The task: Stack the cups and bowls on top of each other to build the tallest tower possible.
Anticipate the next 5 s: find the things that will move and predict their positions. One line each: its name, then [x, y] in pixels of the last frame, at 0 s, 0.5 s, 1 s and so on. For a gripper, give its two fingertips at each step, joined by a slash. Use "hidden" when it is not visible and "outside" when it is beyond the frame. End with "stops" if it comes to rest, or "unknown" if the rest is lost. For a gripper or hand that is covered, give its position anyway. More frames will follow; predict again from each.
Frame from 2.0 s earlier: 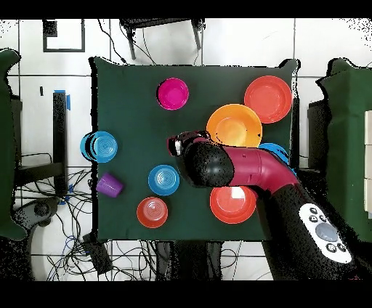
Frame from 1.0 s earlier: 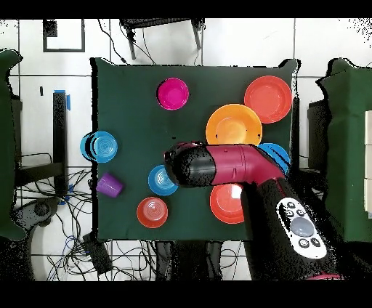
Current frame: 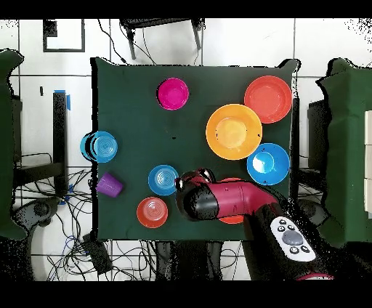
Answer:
gripper: [187, 174]/[198, 170] [184, 187]/[194, 183] [182, 201]/[192, 197] [186, 201]/[197, 197] [183, 199]/[194, 195] [181, 197]/[191, 193] [181, 194]/[192, 190] [182, 184]/[193, 181] [177, 179]/[188, 175] [170, 183]/[180, 180] [171, 187]/[181, 184]

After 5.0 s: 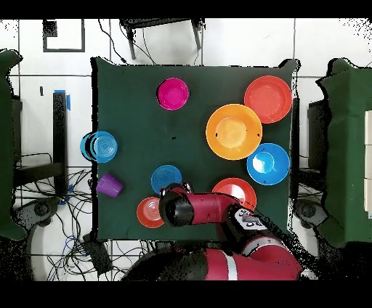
translucent blue cup: [167, 180] [170, 183] [162, 178] [157, 177] stops
gripper: [171, 187]/[181, 184] [171, 190]/[181, 187] [171, 187]/[180, 184] [170, 179]/[180, 176] [170, 179]/[180, 176] [168, 183]/[178, 179] [168, 183]/[178, 180] [169, 183]/[178, 180] [169, 183]/[178, 180] [170, 181]/[180, 178] [169, 177]/[179, 174]

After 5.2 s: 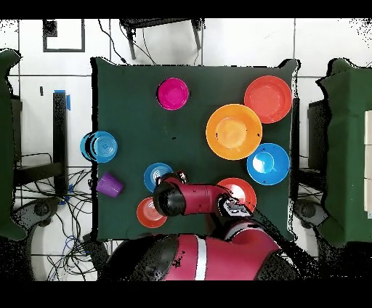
translucent blue cup: [159, 178] [158, 178] [158, 176] [161, 169] [159, 157] [153, 150] [146, 142] [147, 124] [150, 93] [150, 78] [156, 75]
gripper: [168, 175]/[177, 172] [172, 173]/[172, 173] [172, 172]/[172, 172] [175, 166]/[175, 166] [173, 150]/[173, 150] [166, 141]/[166, 141] [164, 141]/[164, 141] [167, 122]/[167, 122] [171, 92]/[171, 92] [171, 77]/[171, 77] [176, 73]/[176, 73]

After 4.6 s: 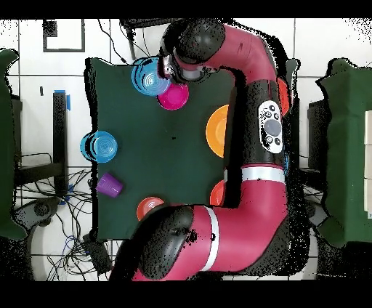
translucent blue cup: [151, 77] [157, 74] [166, 77] [173, 79] [173, 80] [174, 84] [175, 92] [174, 98] [171, 101] [169, 100] [167, 100]
pink cup: [173, 94] [173, 94] [173, 94] [173, 94] [173, 94] [172, 94] [173, 96] [174, 100] [171, 102] [169, 102] [167, 102]
gripper: [171, 75]/[171, 75] [177, 74]/[177, 74] [186, 78]/[186, 78] [193, 79]/[193, 79] [192, 80]/[192, 80] [192, 84]/[192, 84] [192, 92]/[192, 92] [191, 100]/[191, 100] [188, 103]/[188, 103] [186, 101]/[186, 101] [184, 100]/[184, 100]

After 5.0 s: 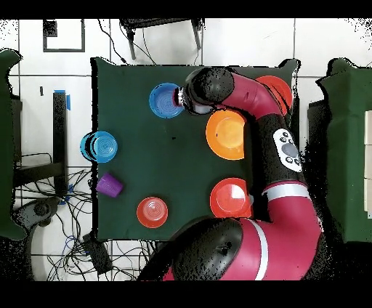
translucent blue cup: [167, 100] [164, 99] [164, 98] [169, 92] [171, 90] [172, 91] [172, 93] stops
pink cup: [167, 102] [165, 101] [166, 100] [169, 95] [171, 92] [172, 93] stops
gripper: [184, 100]/[184, 100] [182, 99]/[182, 99] [182, 98]/[182, 98] [187, 90]/[187, 90] [188, 88]/[188, 88] [189, 89]/[189, 89] [189, 92]/[189, 92] [190, 92]/[190, 92] [189, 92]/[192, 92] [185, 93]/[197, 93] [185, 92]/[196, 93]

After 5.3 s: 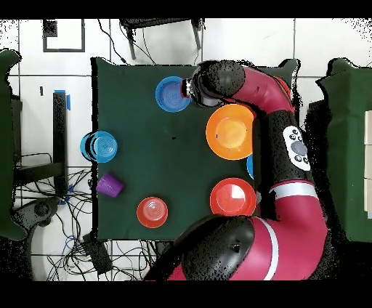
gripper: [185, 90]/[197, 91] [187, 88]/[199, 88] [184, 102]/[197, 101] [186, 127]/[199, 126] [180, 150]/[192, 148] [183, 173]/[195, 171] [209, 191]/[220, 189] [243, 218]/[254, 217] [245, 239]/[256, 237] [239, 242]/[250, 239] [238, 238]/[249, 235]

